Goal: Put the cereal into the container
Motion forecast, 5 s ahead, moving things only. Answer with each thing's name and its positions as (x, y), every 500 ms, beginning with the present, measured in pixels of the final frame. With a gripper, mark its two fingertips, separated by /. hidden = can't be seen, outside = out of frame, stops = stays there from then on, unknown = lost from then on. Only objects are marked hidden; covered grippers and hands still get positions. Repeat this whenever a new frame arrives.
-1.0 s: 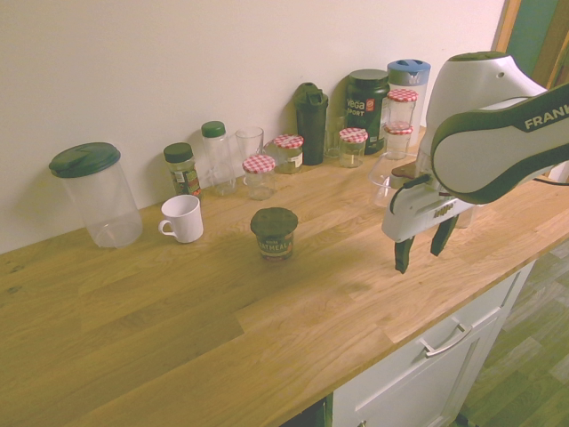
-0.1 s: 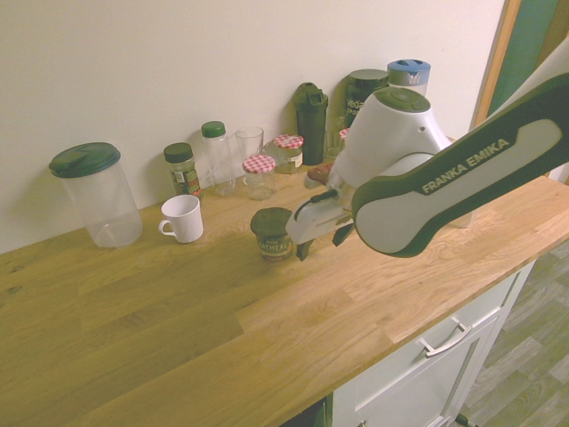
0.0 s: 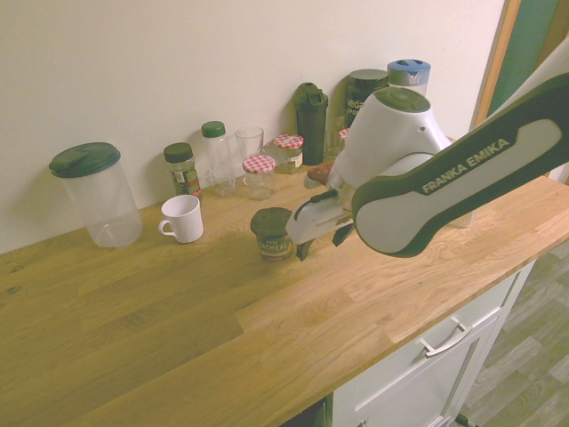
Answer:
dark oatmeal cereal cup: (274, 234) (273, 234) (271, 235) (268, 236) (267, 237) (270, 188) (362, 148) (425, 138) (445, 163) (441, 177) (440, 182)
robot gripper: (301, 260)/(336, 246) (281, 255)/(314, 242) (261, 251)/(293, 239) (257, 253)/(288, 243) (257, 254)/(286, 246) (259, 207)/(289, 201) (347, 165)/(376, 163) (410, 153)/(438, 154) (429, 178)/(458, 179) (425, 192)/(455, 192) (425, 195)/(456, 197)

